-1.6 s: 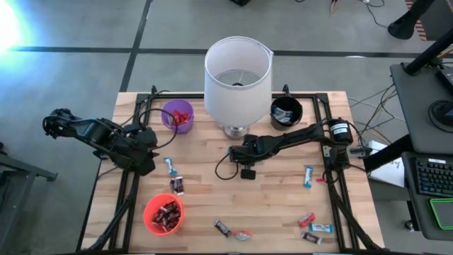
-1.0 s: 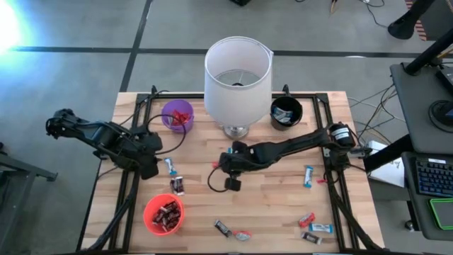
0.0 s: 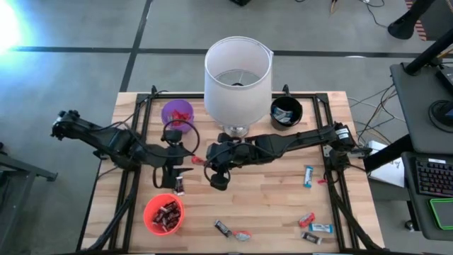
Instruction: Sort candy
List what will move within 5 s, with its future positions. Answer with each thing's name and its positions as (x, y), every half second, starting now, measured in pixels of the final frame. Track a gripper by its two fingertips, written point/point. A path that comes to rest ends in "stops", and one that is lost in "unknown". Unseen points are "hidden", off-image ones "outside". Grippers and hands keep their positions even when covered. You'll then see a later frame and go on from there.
red candy bar: (198, 161) (198, 161) (198, 161) (198, 161) (179, 127) (170, 118) (173, 116) (178, 116) stops
robot's left gripper: (194, 156)/(193, 168) (198, 158)/(197, 169) (199, 160)/(199, 163) (199, 160)/(199, 162) (183, 142)/(183, 143) (165, 117)/(165, 118) (165, 104)/(166, 105) (172, 107)/(173, 108) (172, 107)/(174, 112) (173, 114)/(174, 119) (171, 114)/(172, 119)
robot's right gripper: (205, 164)/(205, 164) (206, 166)/(206, 165) (206, 165)/(206, 164) (205, 168)/(206, 165) (211, 174)/(213, 167) (211, 176)/(214, 169) (211, 175)/(213, 169) (211, 175)/(213, 169) (212, 176)/(215, 169) (241, 182)/(245, 176) (266, 199)/(270, 193)

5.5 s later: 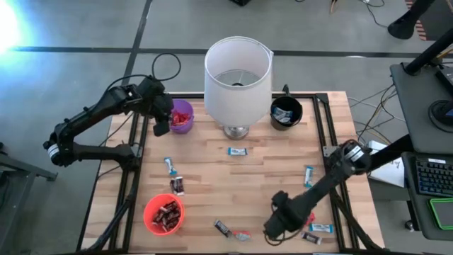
red candy bar: (306, 220) hidden hidden hidden hidden hidden hidden hidden (229, 174) (218, 172) (207, 170)
robot's left gripper: (171, 114)/(172, 119) (171, 114)/(173, 119) (171, 114)/(173, 119) (171, 114)/(173, 119) (171, 114)/(173, 119) (179, 121)/(179, 126) (177, 131)/(177, 136) (177, 139)/(175, 147) (179, 143)/(176, 151) (189, 151)/(185, 159) (197, 158)/(192, 166)
robot's right gripper: (290, 217)/(295, 213) (298, 221)/(306, 221) (303, 219)/(310, 219) (301, 221)/(307, 221) (304, 220)/(304, 220) (298, 214)/(299, 214) (283, 203)/(283, 203) (255, 184)/(256, 184) (225, 176)/(225, 176) (208, 176)/(208, 176) (203, 172)/(203, 172)

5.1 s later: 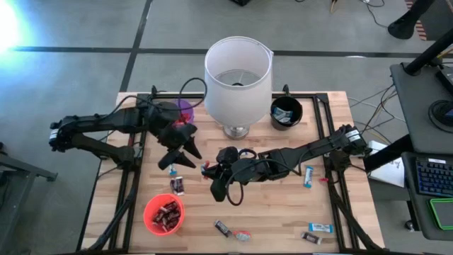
red candy bar: (205, 169) (206, 167) (207, 167) (207, 167) (207, 168) (207, 168) (202, 164) (198, 160) (190, 153) (176, 144) (174, 124)
robot's left gripper: (200, 159)/(195, 167) (207, 161)/(202, 168) (208, 161)/(203, 168) (208, 162)/(205, 166) (208, 163)/(206, 166) (208, 163)/(206, 165) (207, 163)/(206, 166) (205, 163)/(203, 165) (192, 148)/(192, 152) (177, 144)/(177, 147) (172, 117)/(172, 120)
robot's right gripper: (202, 172)/(203, 171) (203, 170)/(203, 170) (202, 169)/(203, 169) (203, 169)/(203, 169) (202, 170)/(203, 170) (202, 169)/(203, 169) (202, 172)/(202, 171) (205, 175)/(207, 168) (223, 179)/(226, 173) (228, 185)/(231, 180) (228, 185)/(232, 180)

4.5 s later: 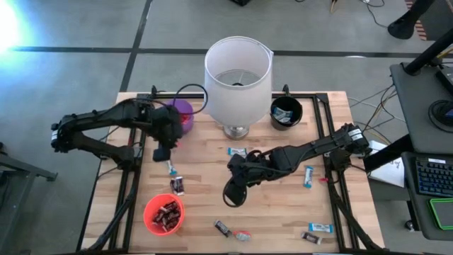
red candy bar: (176, 144) (174, 124) (173, 104) (176, 115) stops
robot's left gripper: (177, 144)/(177, 147) (172, 117)/(172, 120) (171, 100)/(172, 103) (171, 101)/(173, 107) (172, 105)/(174, 112) (168, 107)/(170, 114) stops
robot's right gripper: (228, 185)/(231, 180) (228, 185)/(232, 180) (229, 185)/(232, 180) (229, 184)/(232, 179) (260, 185)/(264, 180) (280, 206)/(284, 201) (300, 227)/(304, 222) (312, 243)/(315, 237) (314, 242)/(318, 237) (313, 243)/(315, 240) (309, 246)/(309, 246)

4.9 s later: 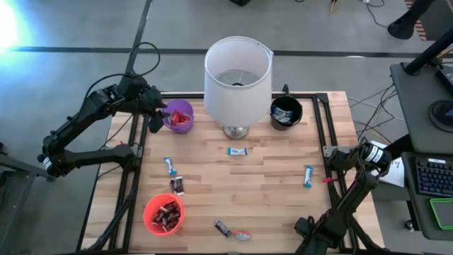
brown candy bar: hidden hidden hidden (220, 180) (204, 174) (191, 171) hidden hidden hidden (172, 181) (161, 202)
robot's left gripper: (167, 108)/(170, 114) (172, 111)/(173, 120) (177, 127)/(174, 137) (185, 145)/(181, 154) (190, 159)/(185, 168) (191, 162)/(186, 172) (194, 163)/(189, 172) (194, 165)/(192, 170) (192, 167)/(192, 169) (176, 176)/(175, 177) (158, 199)/(157, 200)
robot's right gripper: (312, 247)/(313, 246) (283, 232)/(283, 232) (250, 204)/(251, 203) (224, 181)/(224, 181) (206, 174)/(206, 173) (194, 169)/(195, 169) (195, 165)/(195, 165) (194, 166)/(195, 166) (193, 170)/(195, 166) (202, 184)/(204, 177) (214, 183)/(216, 176)

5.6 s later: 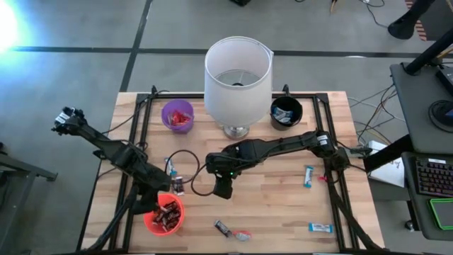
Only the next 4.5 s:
robot's left gripper: (156, 207)/(155, 211) (159, 201)/(156, 209) (161, 165)/(163, 173) (157, 165)/(164, 167) (160, 167)/(167, 166) (166, 168)/(172, 167) (165, 168)/(172, 167) (167, 170)/(174, 169) (172, 170)/(173, 170) (176, 171)/(176, 171)
robot's right gripper: (219, 183)/(221, 176) (218, 182)/(220, 175) (211, 173)/(213, 166) (211, 172)/(213, 165) (212, 173)/(213, 165) stops

